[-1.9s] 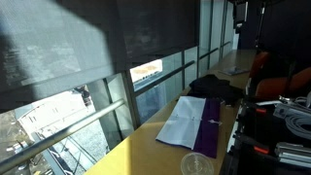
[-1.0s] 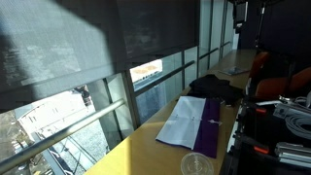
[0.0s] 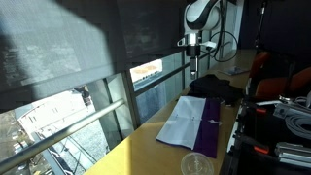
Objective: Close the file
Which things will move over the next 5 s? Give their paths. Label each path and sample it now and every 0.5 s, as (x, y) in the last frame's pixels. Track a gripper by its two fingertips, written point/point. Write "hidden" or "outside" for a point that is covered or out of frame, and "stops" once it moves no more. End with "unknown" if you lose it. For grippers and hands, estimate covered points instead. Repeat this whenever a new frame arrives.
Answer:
purple file folder with white pages: (190, 125) (190, 125) (190, 125) (190, 125) (190, 126) (190, 127) (190, 127) (188, 123) (186, 119) (188, 113) (193, 107)
gripper: (193, 76)/(194, 79) (193, 79)/(194, 81) (194, 86)/(194, 88) (192, 92)/(191, 94) (190, 95)/(188, 98) (190, 97)/(188, 99) (189, 98)/(189, 99) (188, 97)/(188, 97) (181, 88)/(181, 88) (173, 74)/(173, 74) (177, 72)/(177, 72)

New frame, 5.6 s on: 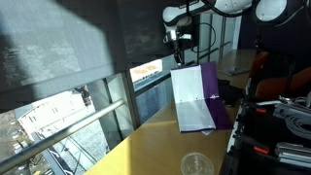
purple file folder with white pages: (198, 99) (193, 99) (188, 103) (185, 107) (181, 112) (180, 116) (188, 117) (189, 122) stops
gripper: (181, 69)/(181, 69) (176, 70)/(176, 70) (170, 78)/(170, 78) (165, 83)/(165, 84) (158, 91)/(158, 91) (164, 97)/(164, 97) (170, 102)/(170, 102) (175, 100)/(177, 104) (175, 92)/(177, 99) (186, 90)/(183, 95) (207, 79)/(205, 84)

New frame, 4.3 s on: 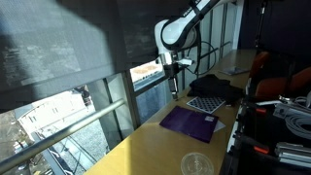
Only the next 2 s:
gripper: (177, 92)/(176, 98) (197, 85)/(194, 89) (222, 74)/(222, 79) (228, 56)/(230, 62) (226, 48)/(229, 52)

